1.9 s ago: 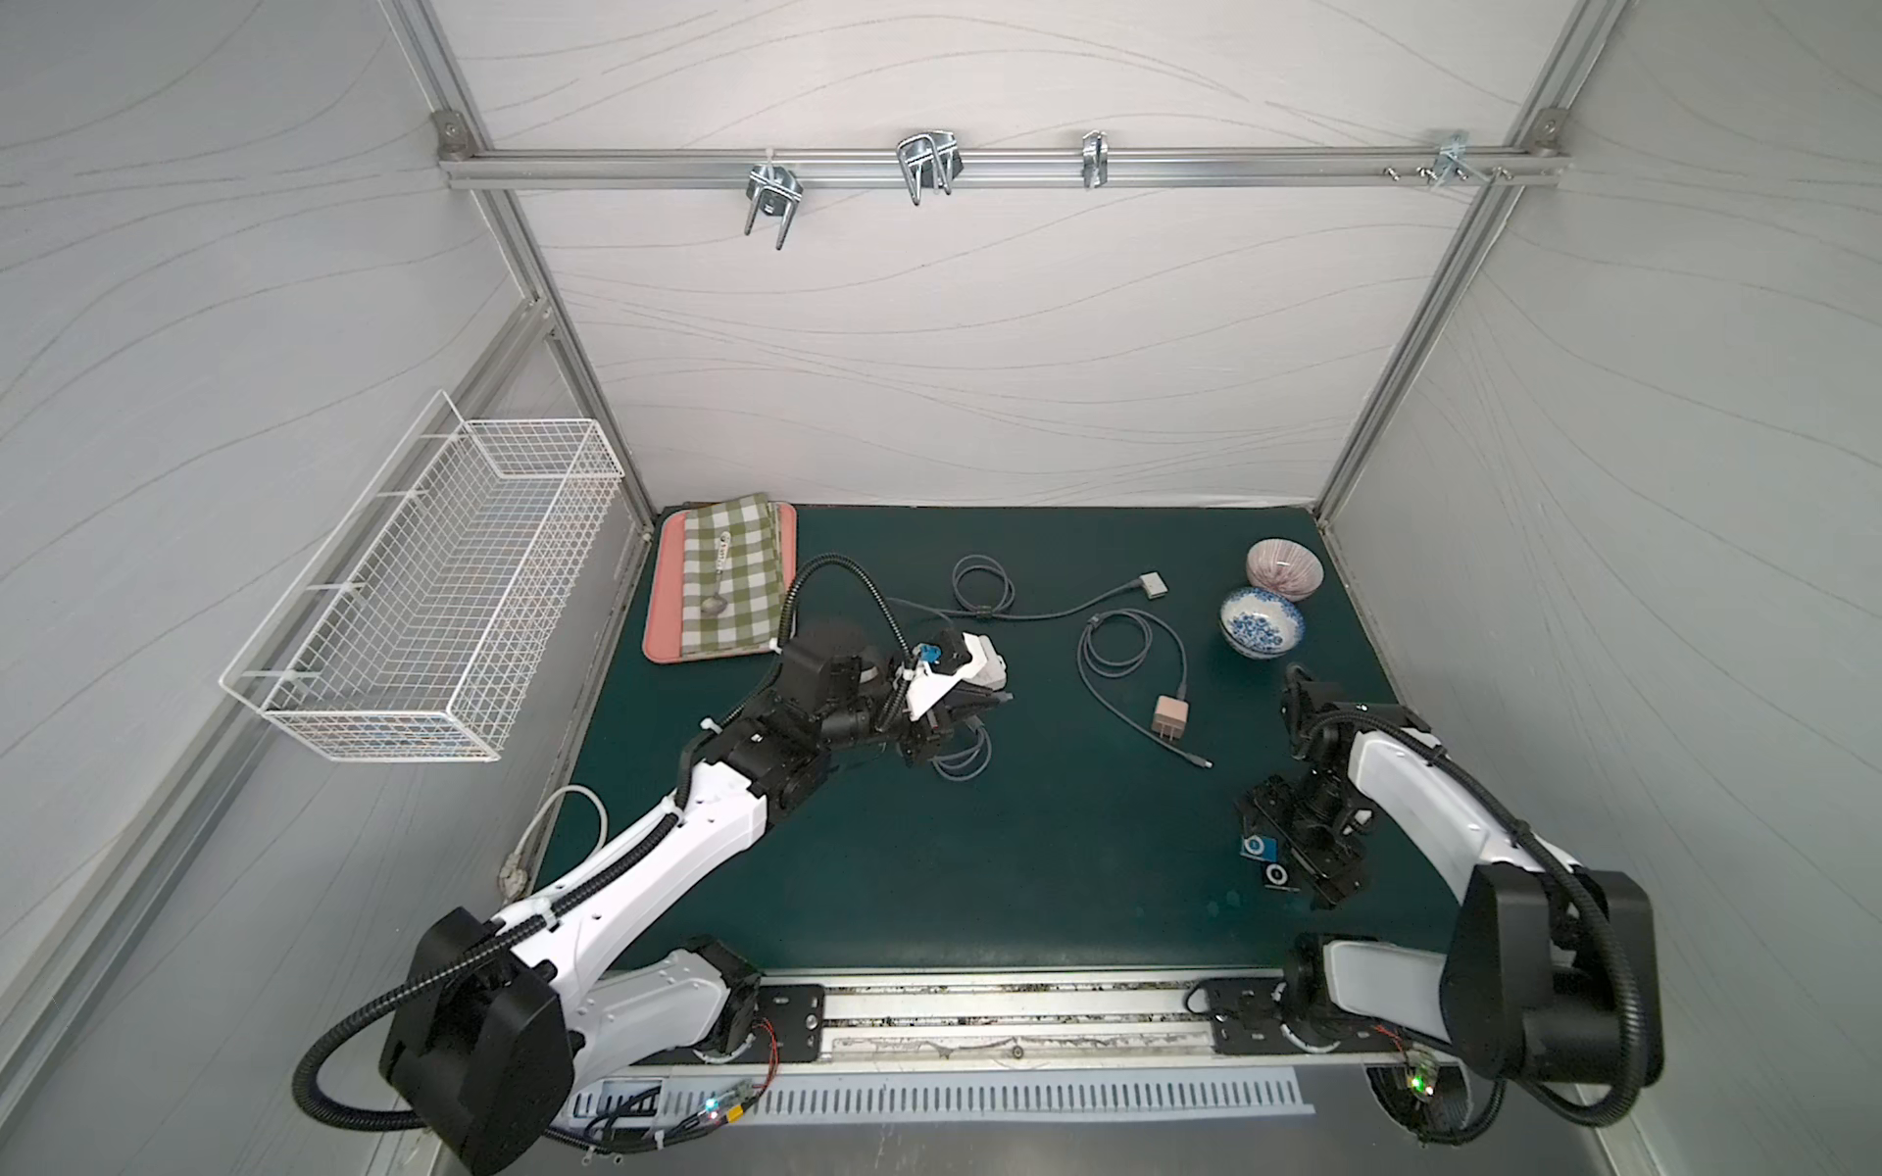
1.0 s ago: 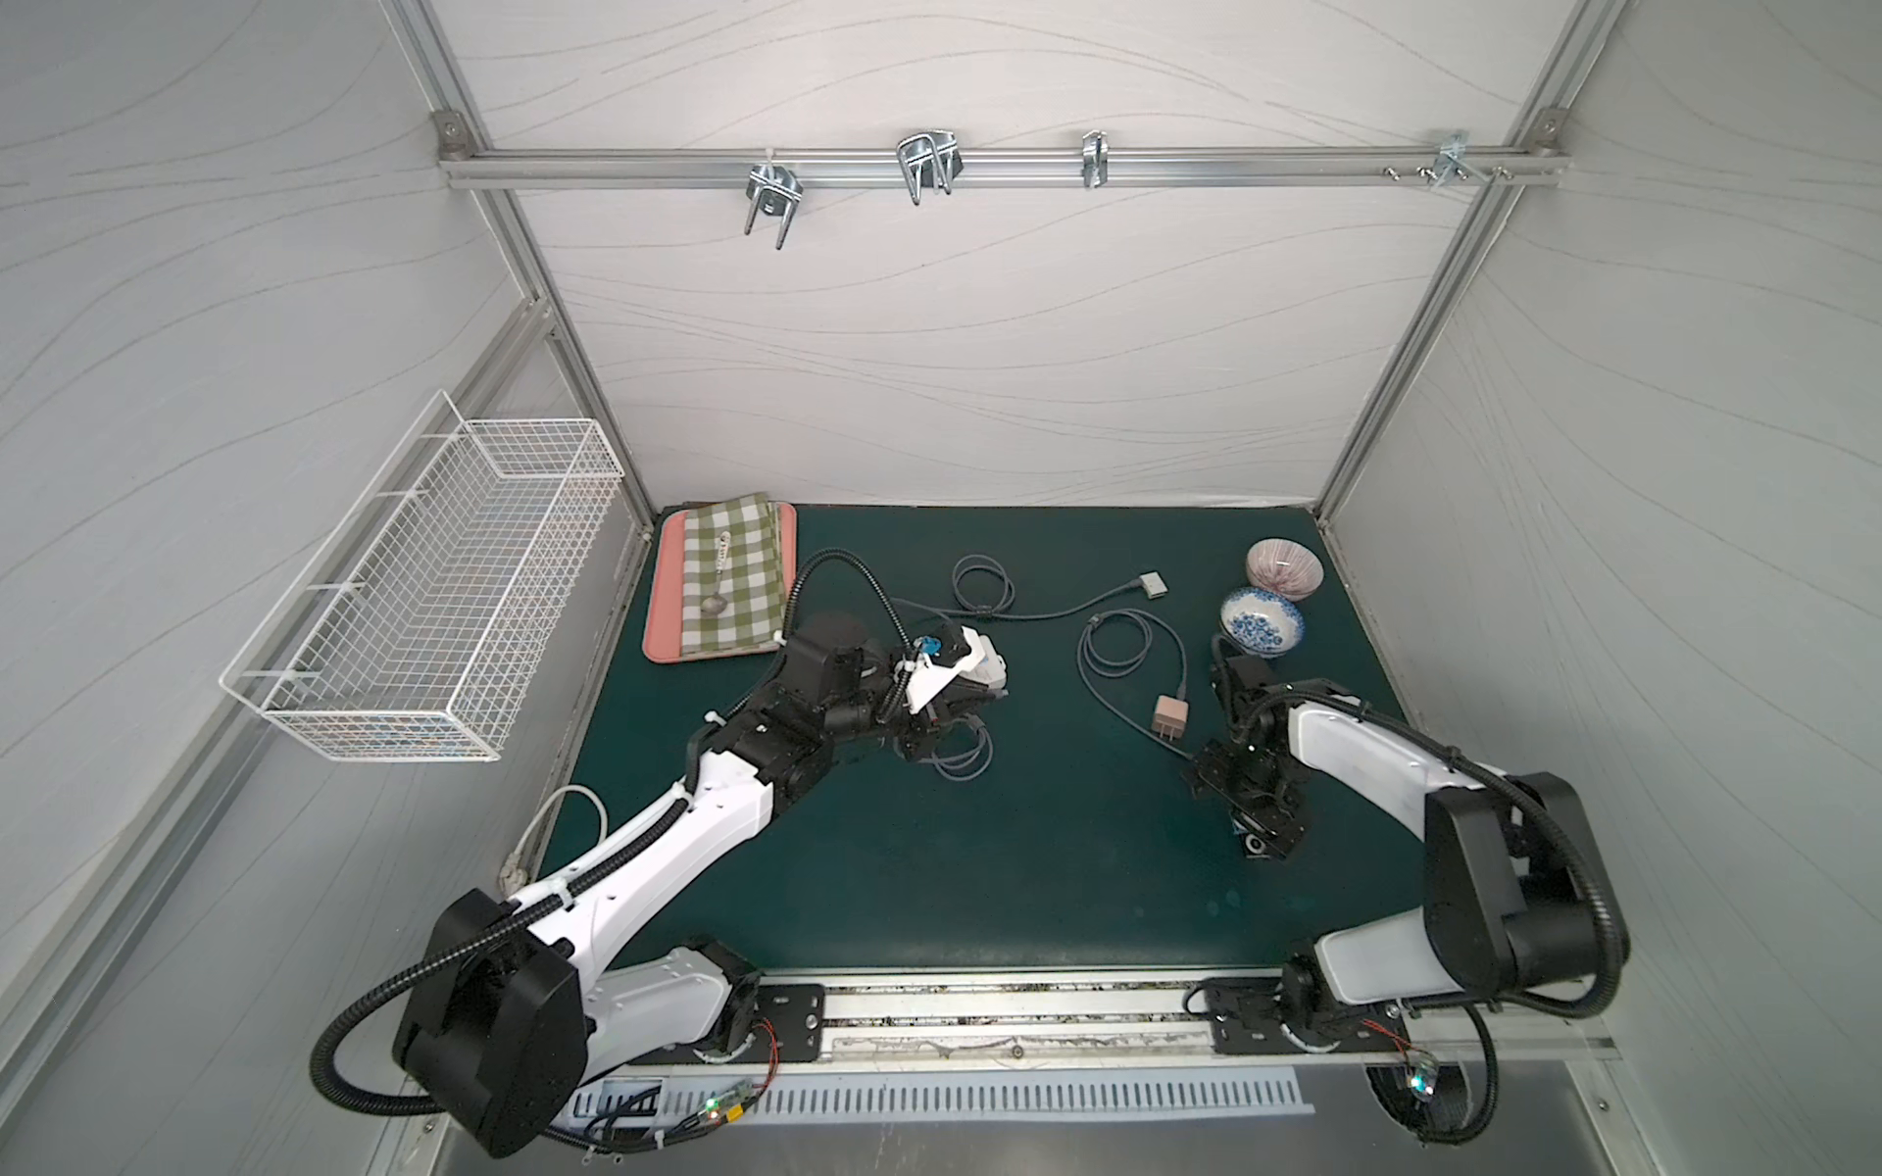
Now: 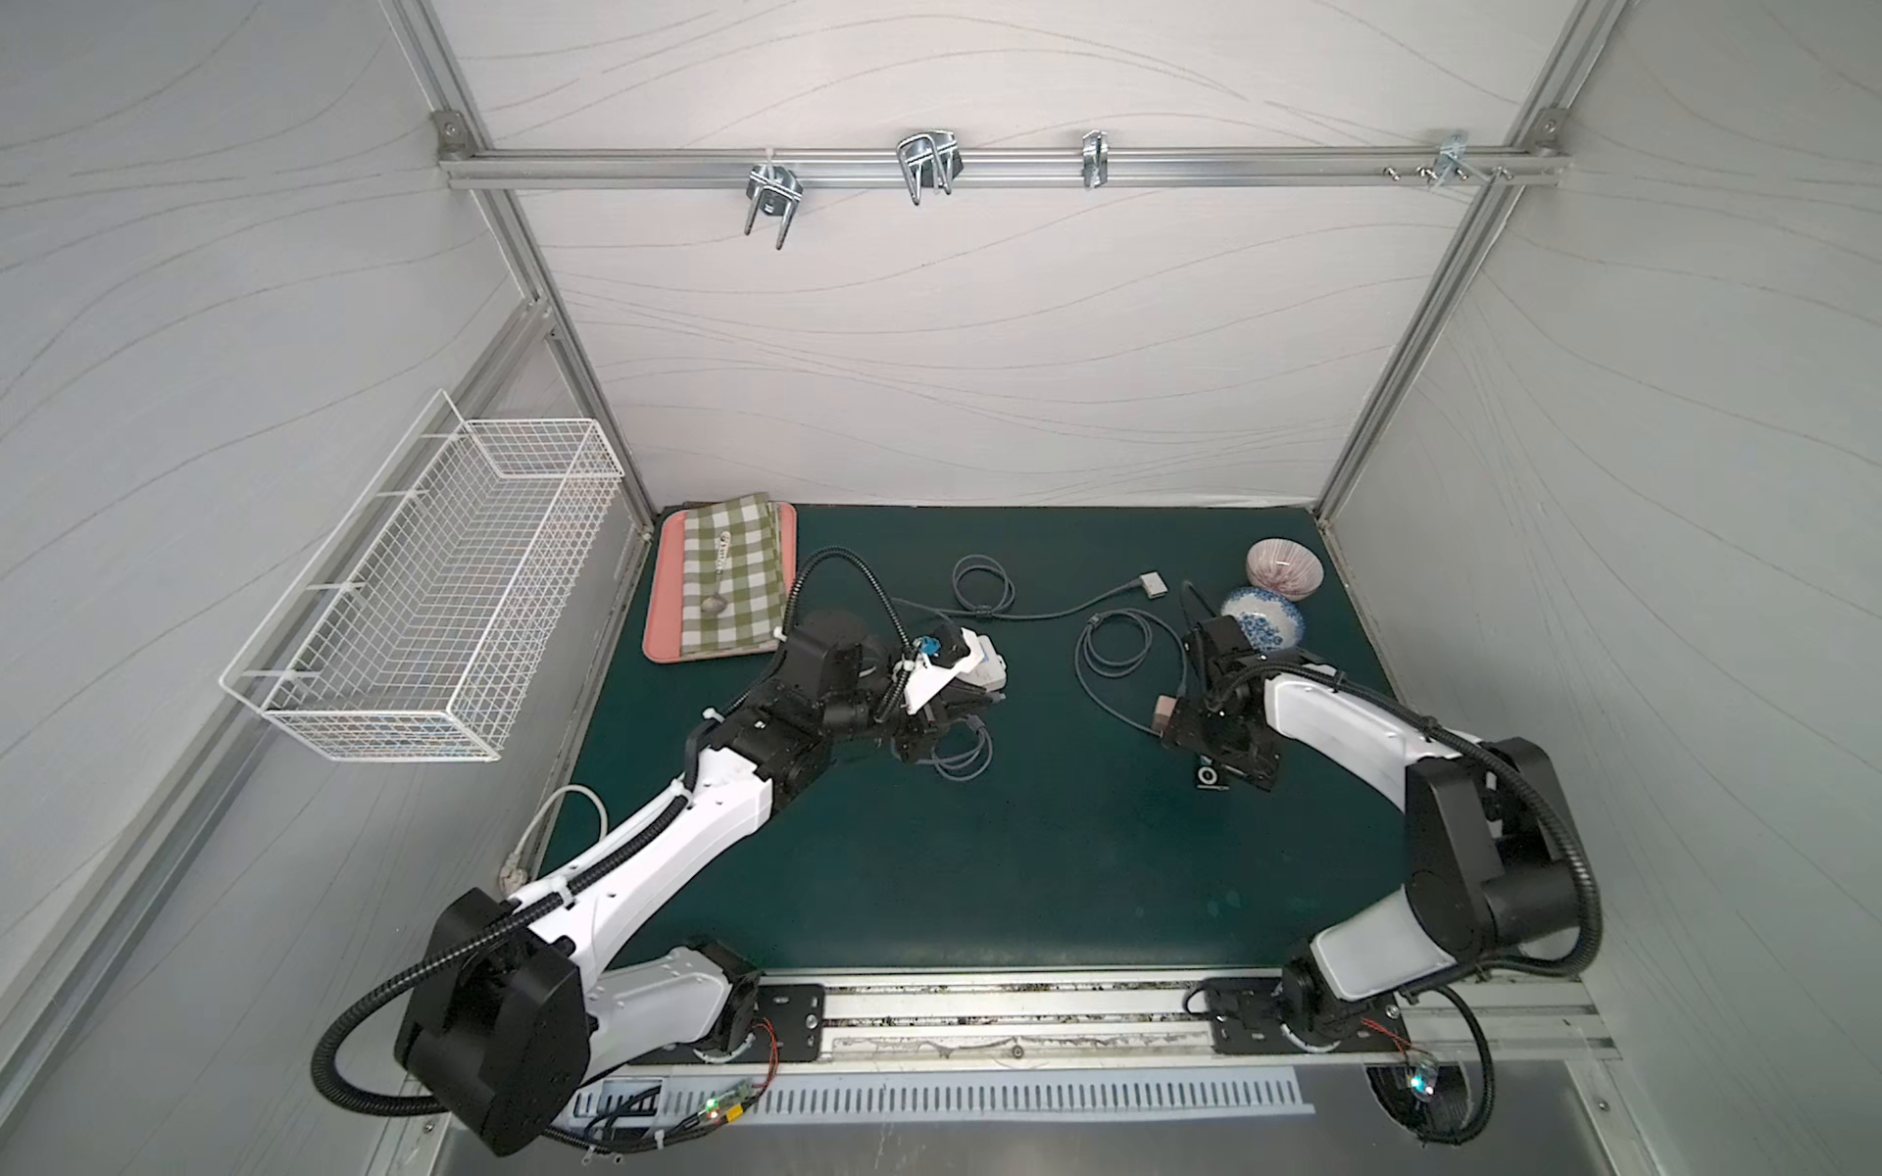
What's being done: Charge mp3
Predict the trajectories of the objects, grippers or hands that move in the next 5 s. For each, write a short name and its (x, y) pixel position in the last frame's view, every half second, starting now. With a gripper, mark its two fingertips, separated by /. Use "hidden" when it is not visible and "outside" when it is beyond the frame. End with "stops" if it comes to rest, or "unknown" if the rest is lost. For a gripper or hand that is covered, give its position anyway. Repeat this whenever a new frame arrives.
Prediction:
blue mp3 player: hidden hidden hidden (1203, 760) (1193, 757) (1165, 769) stops
black mp3 player: (1209, 776) (1225, 781) (1241, 785) (1246, 785) (1233, 785) (1208, 796) stops
right gripper: (1165, 729)/(1176, 747) (1159, 732)/(1172, 750) (1153, 735)/(1167, 753) (1179, 737)/(1193, 754) (1182, 738)/(1195, 756) (1160, 751)/(1174, 769) (1186, 760)/(1201, 783) (1184, 773)/(1202, 799) (1180, 779)/(1197, 805) stops

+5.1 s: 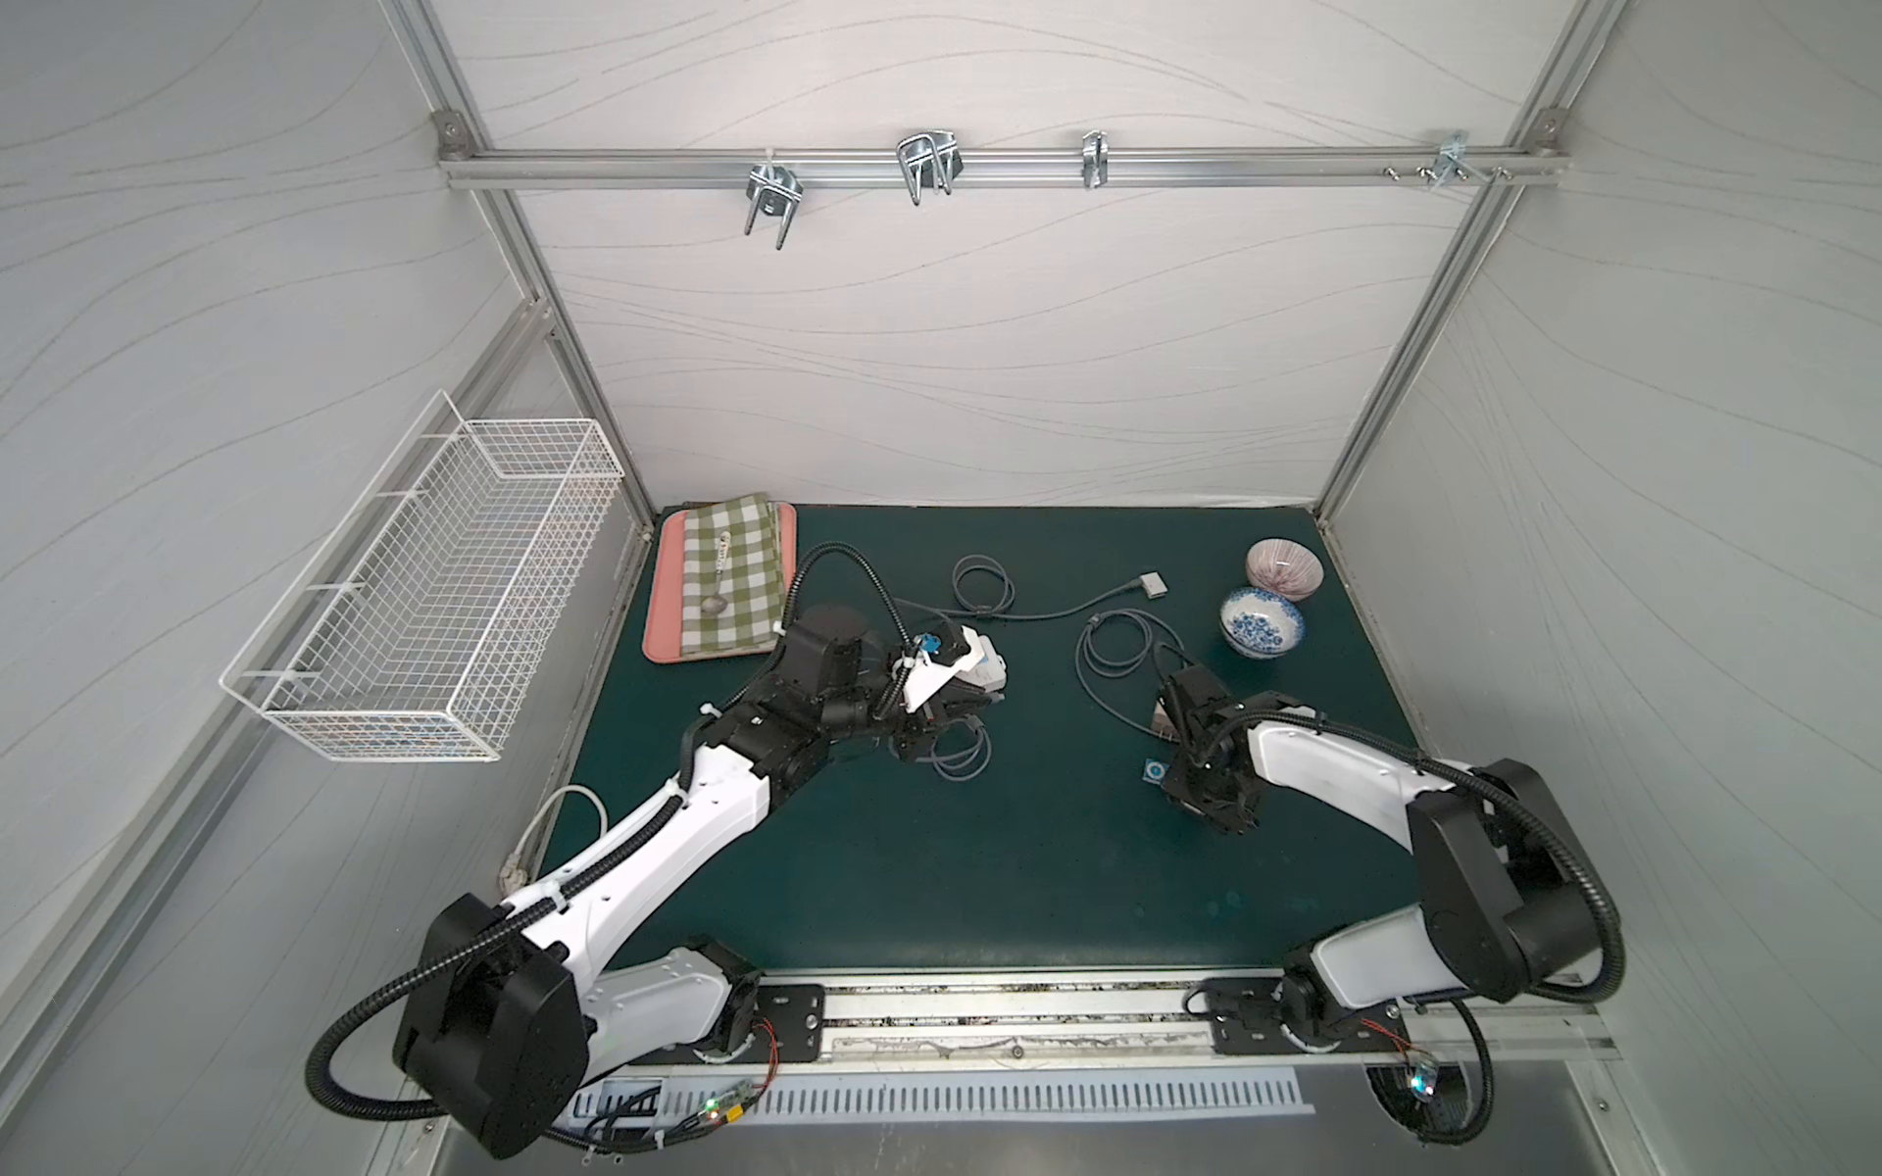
black mp3 player: (1194, 803) hidden hidden hidden hidden hidden hidden (1056, 679) stops
left gripper: (926, 753)/(938, 741) (926, 753)/(938, 741) (923, 750)/(932, 741) (923, 750)/(929, 741) (923, 749)/(929, 740) (923, 747)/(929, 739) (923, 747)/(929, 738) (959, 747)/(965, 738) (968, 735)/(973, 726) (985, 732)/(991, 723) (985, 732)/(991, 723)
right gripper: (1167, 788)/(1191, 811) (1147, 804)/(1169, 823) (1114, 820)/(1134, 835) (1102, 825)/(1120, 837) (1100, 829)/(1117, 840) (1100, 829)/(1115, 839) (1100, 826)/(1111, 835) (1050, 670)/(1056, 688) (1038, 679)/(1047, 697) stops

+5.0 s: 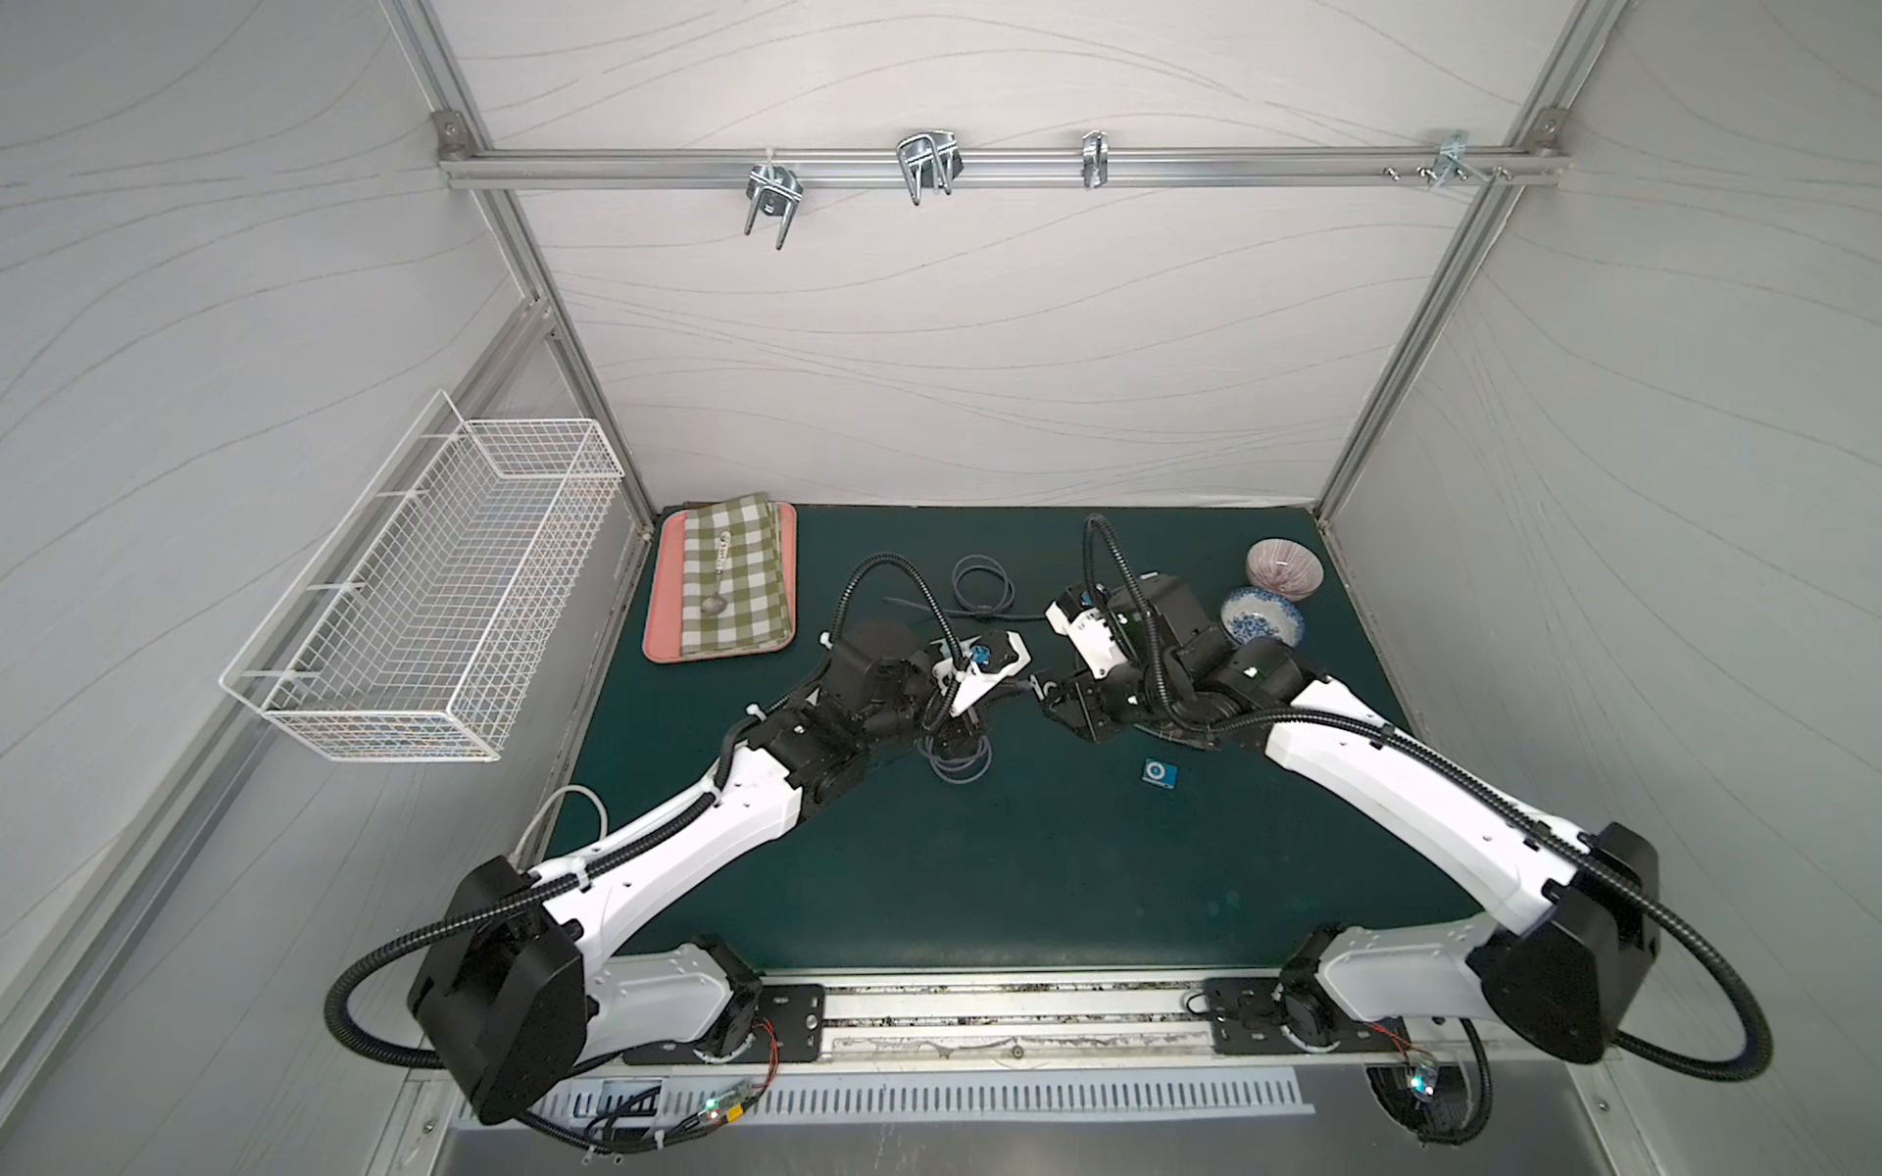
black mp3 player: (1047, 691) (1047, 691) (1050, 694) (1050, 694) (1058, 692) (1071, 682) (1075, 704) (1067, 760) (1067, 763) (1082, 756) (1091, 753)
light grey usb cable: (956, 741) (956, 741) (959, 741) (959, 741) (961, 739) (963, 736) (967, 743) (975, 767) (981, 777) stops
left gripper: (985, 732)/(991, 723) (988, 732)/(994, 723) (997, 735)/(1003, 726) (997, 732)/(1003, 723) (1003, 728)/(1009, 719) (1010, 717)/(1016, 708) (983, 692)/(994, 677) (927, 662)/(942, 641) (894, 655)/(909, 632) stops
right gripper: (1038, 685)/(1044, 703) (1038, 688)/(1044, 706) (1041, 691)/(1047, 709) (1041, 691)/(1047, 709) (1049, 687)/(1055, 704) (1063, 679)/(1068, 697) (1069, 700)/(1074, 718) (1061, 753)/(1069, 774) (1059, 755)/(1065, 776) (1153, 685)/(1185, 700) (1150, 700)/(1188, 714)

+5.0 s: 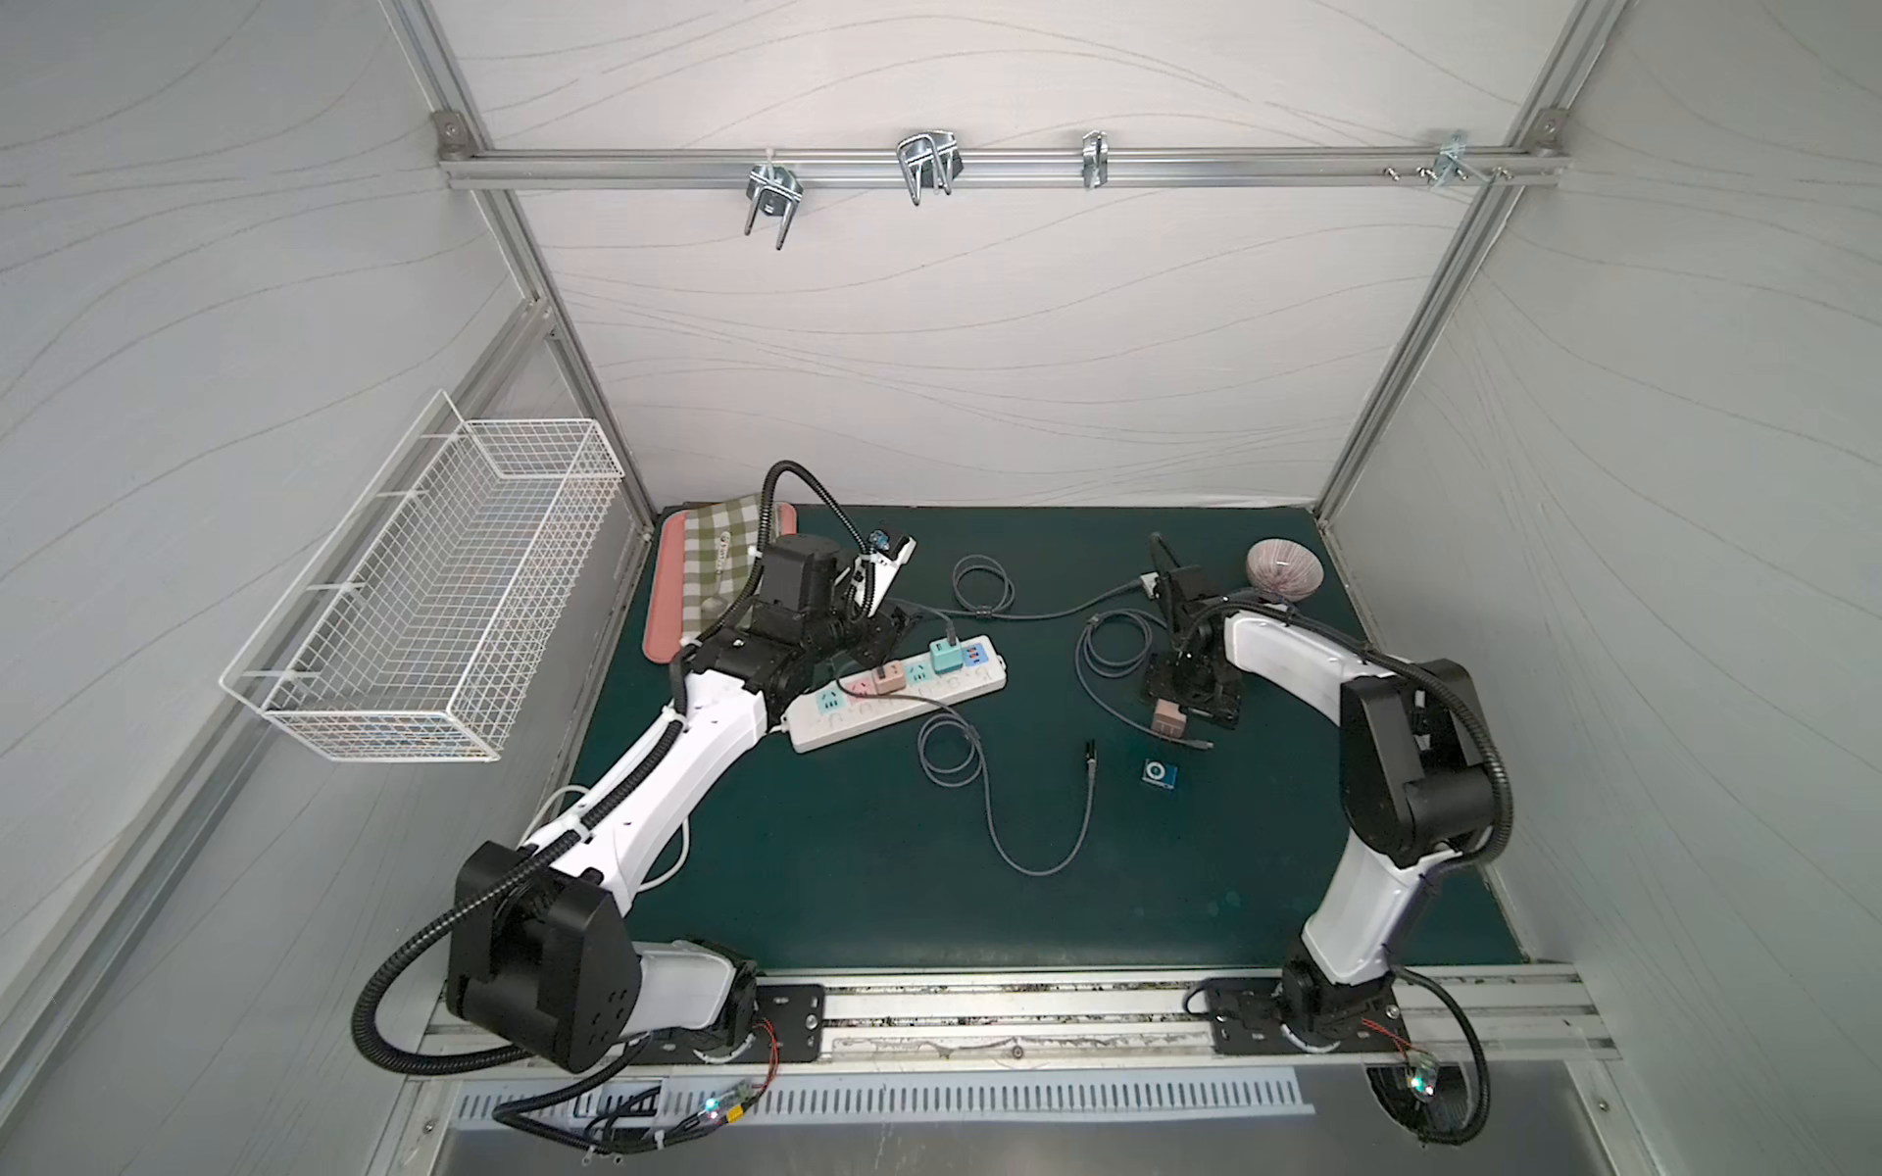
pink charger plug: (1170, 714) (1170, 720) hidden (1059, 556) (1041, 573) hidden hidden hidden (1015, 582) (962, 638) hidden
grey charger cable: (1129, 667) (1129, 667) (1115, 656) (1050, 594) (1006, 585) (956, 609) (947, 612) (947, 612) (968, 644) (965, 720) (836, 746)
left gripper: (891, 644)/(909, 620) (891, 638)/(909, 614) (929, 612)/(944, 591) (991, 600)/(1000, 579) (1003, 603)/(1012, 582) (1015, 617)/(1026, 597) (1015, 612)/(1026, 591) (1015, 612)/(1026, 594) (1006, 603)/(1020, 582) (947, 670)/(968, 650) (818, 712)/(842, 688)
right gripper: (1150, 700)/(1188, 714) (1156, 711)/(1188, 723) (1138, 659)/(1159, 670) (1050, 550)/(1056, 573) (1032, 567)/(1038, 594) (1000, 600)/(1009, 623) (985, 600)/(994, 623) (982, 600)/(994, 629) (1103, 591)/(1120, 635) (1085, 632)/(1112, 679) (1071, 654)/(1106, 701)

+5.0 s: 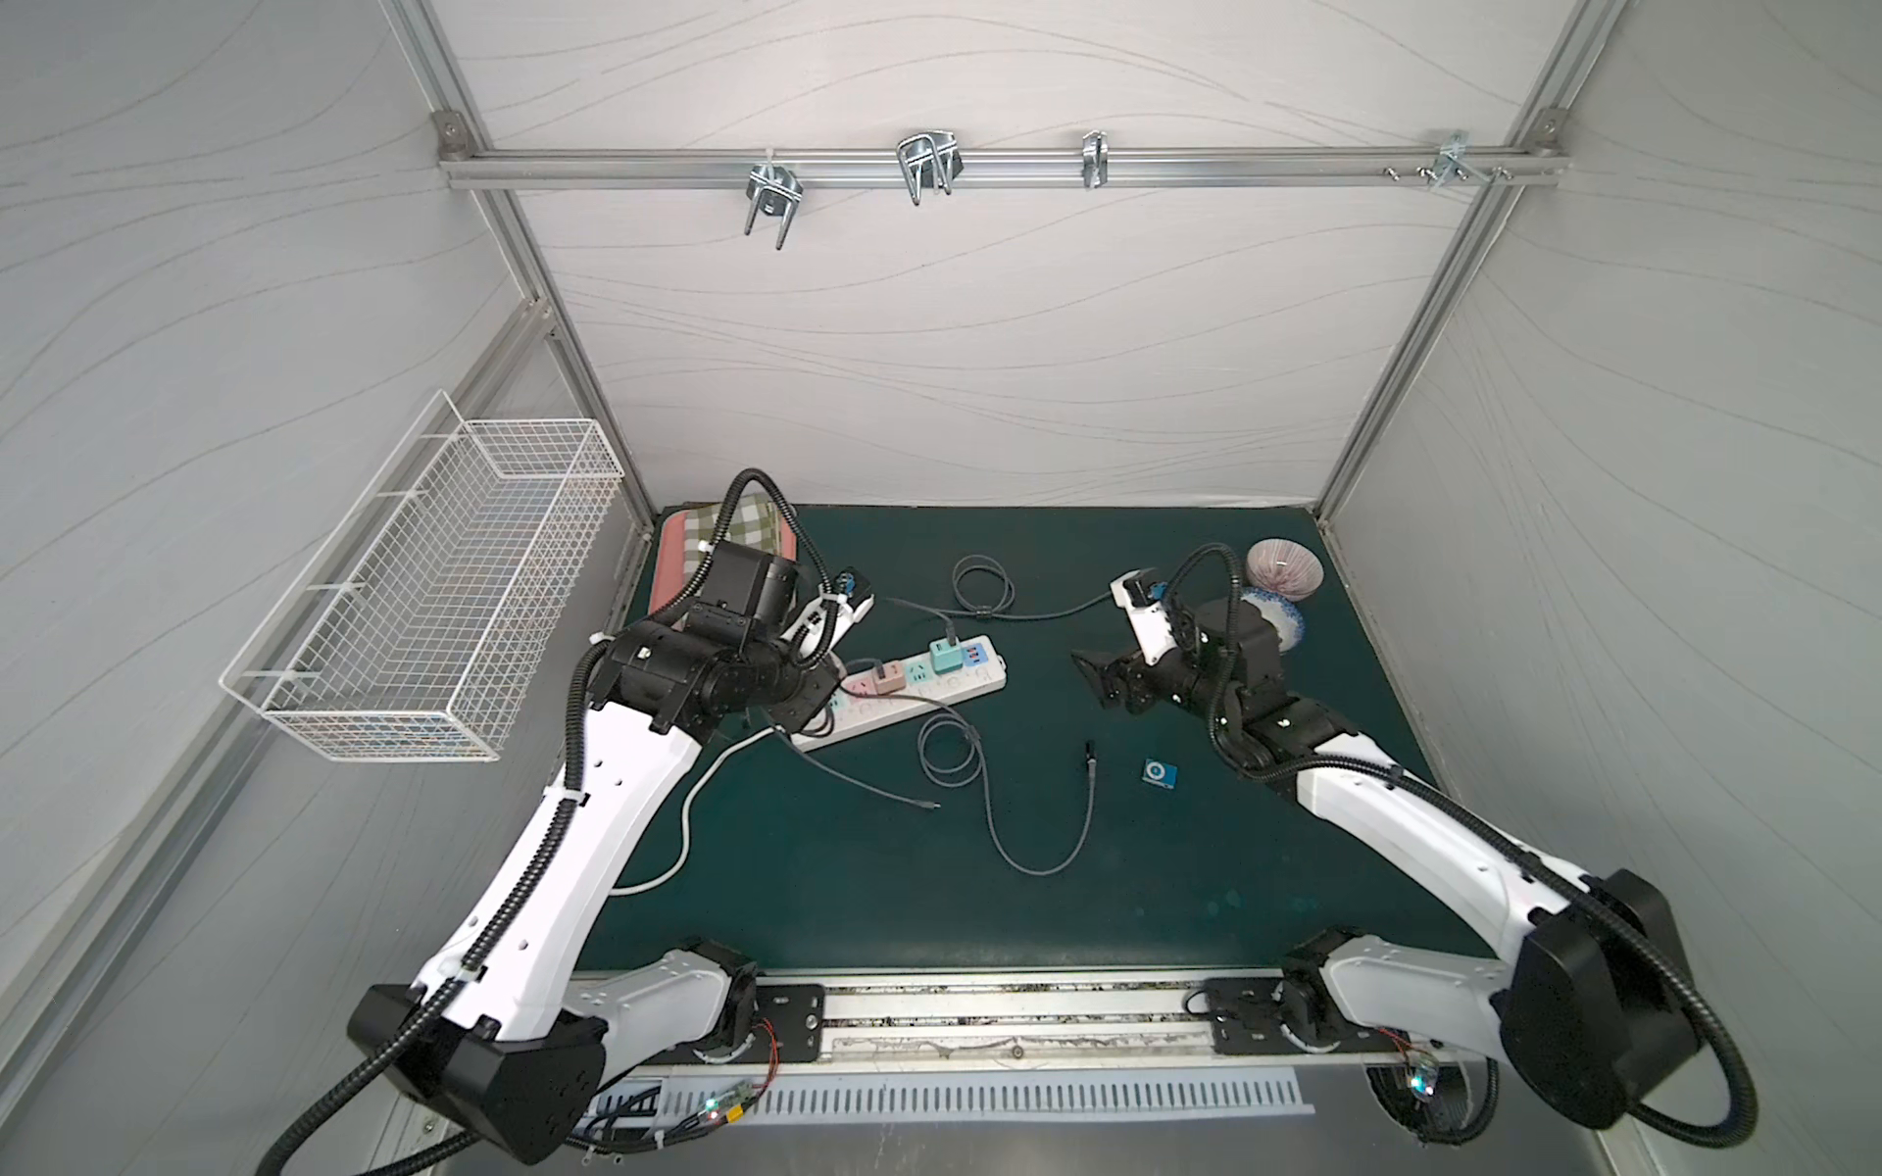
right gripper: (1070, 653)/(1106, 700) (1076, 673)/(1112, 720) (1075, 678)/(1113, 724) (1074, 684)/(1114, 728) (1071, 685)/(1112, 729) (1070, 685)/(1112, 729) (1070, 685)/(1112, 729) (1070, 685)/(1112, 729) (1072, 689)/(1114, 732) (1059, 705)/(1099, 744) (979, 745)/(1004, 771)

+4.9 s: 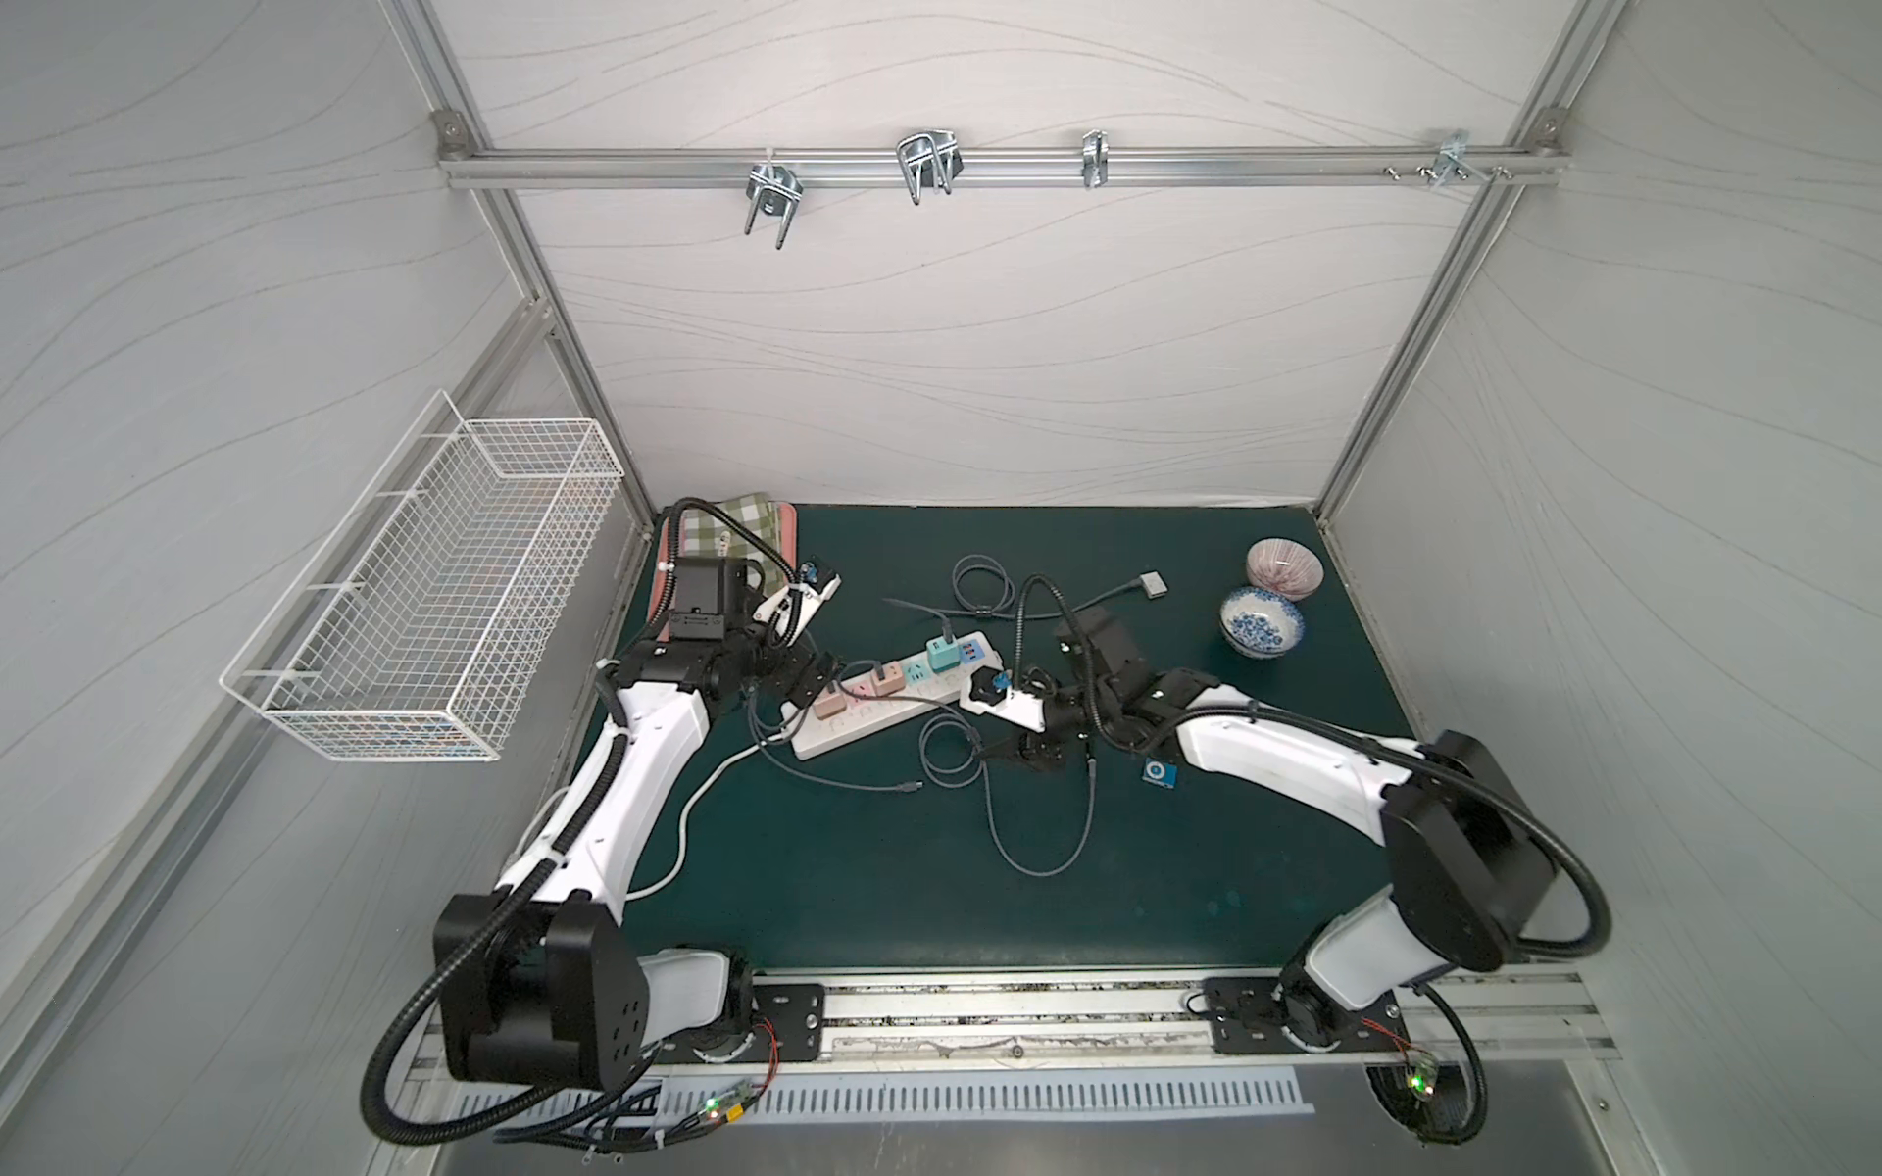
grey charger cable: (809, 729) (809, 723) (809, 723) (809, 723) (818, 723) (831, 733) (841, 741) (847, 744) stops
left gripper: (815, 697)/(841, 670) (820, 644)/(844, 614) (823, 612)/(847, 579) (818, 609)/(841, 576) (832, 679)/(865, 650) (871, 731)/(899, 707) (903, 773)/(926, 753) (912, 776)/(929, 759) (914, 773)/(926, 759) (932, 759)/(944, 747) (930, 763)/(942, 751)
right gripper: (988, 741)/(1015, 767) (923, 773)/(935, 797) (912, 779)/(920, 800) (909, 788)/(914, 797) (941, 732)/(950, 741) (962, 727)/(971, 736) (979, 723)/(988, 732) (979, 723)/(988, 732) (1023, 720)/(1035, 741) (1010, 738)/(1024, 756) (1026, 744)/(1043, 764)

